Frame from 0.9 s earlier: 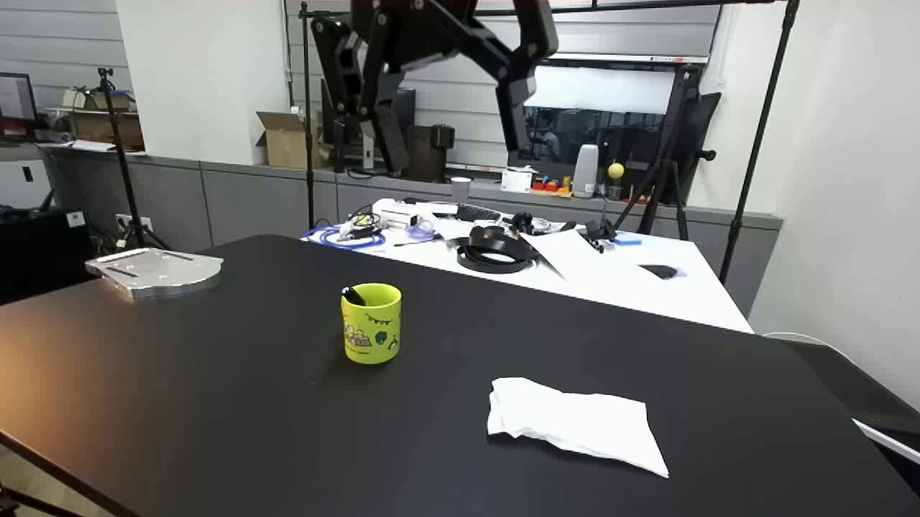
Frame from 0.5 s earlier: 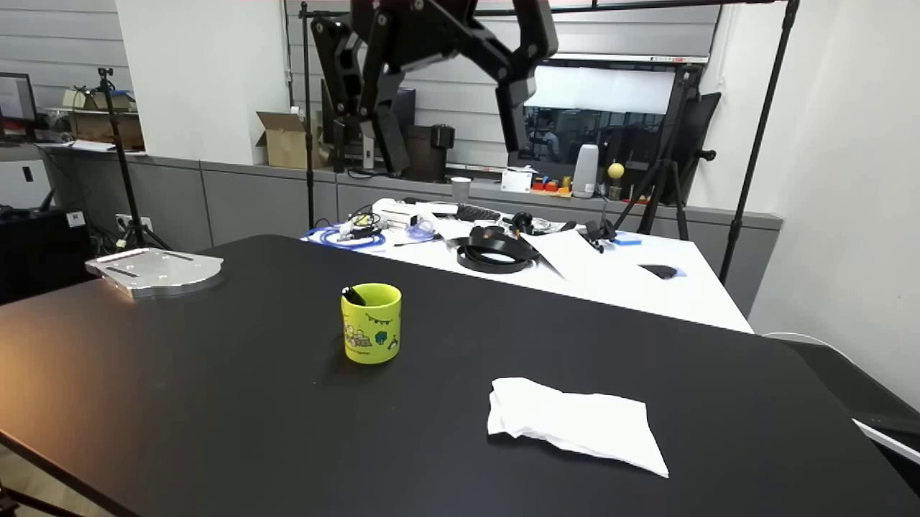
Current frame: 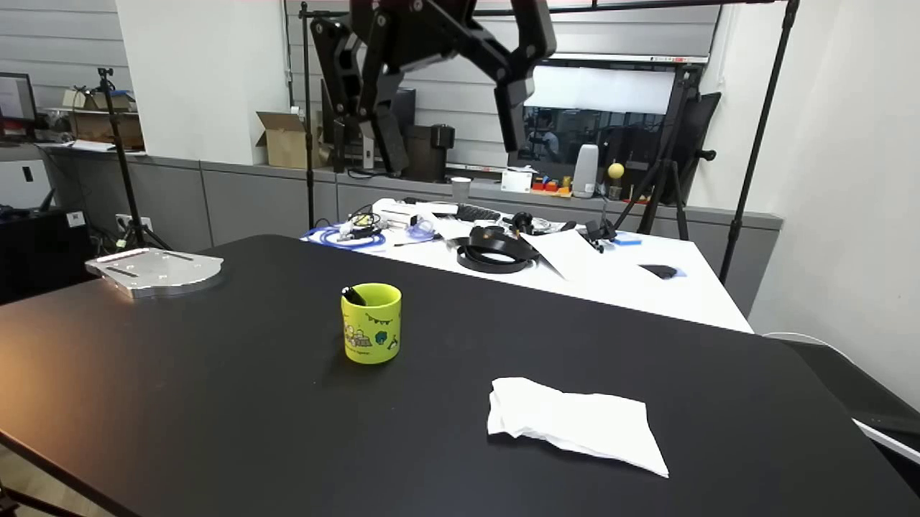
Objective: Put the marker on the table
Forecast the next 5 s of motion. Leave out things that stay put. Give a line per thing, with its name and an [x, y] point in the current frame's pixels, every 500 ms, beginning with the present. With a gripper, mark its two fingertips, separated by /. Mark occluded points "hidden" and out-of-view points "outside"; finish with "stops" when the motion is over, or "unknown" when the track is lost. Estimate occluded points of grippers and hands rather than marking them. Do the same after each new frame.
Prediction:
black and grey marker: [367, 310] [367, 310] [367, 310] [367, 310] [367, 310] [367, 310] [367, 310] [371, 303] [376, 295] [387, 271] [428, 221]
gripper: [514, 142]/[405, 163] [466, 164]/[382, 181] [419, 201]/[349, 212] [414, 218]/[348, 230] [360, 255]/[302, 259] [365, 270]/[311, 270] [381, 287]/[335, 287] [374, 296]/[356, 295] [371, 294]/[359, 293] [381, 252]/[368, 251] [420, 184]/[406, 185]

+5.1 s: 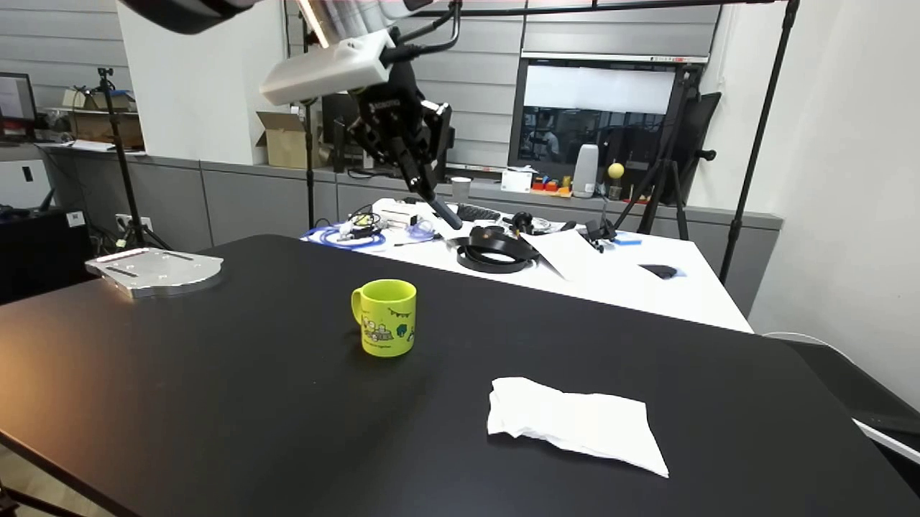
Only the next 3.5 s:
black and grey marker: [440, 208] [436, 262] [429, 286] [458, 301] [469, 323] [458, 353] [449, 369] [450, 371]
gripper: [431, 184]/[418, 185] [438, 246]/[425, 243] [422, 276]/[410, 272] [460, 287]/[448, 282] [473, 308]/[459, 303] [464, 329]/[450, 324] [468, 337]/[428, 326] [492, 327]/[433, 316]

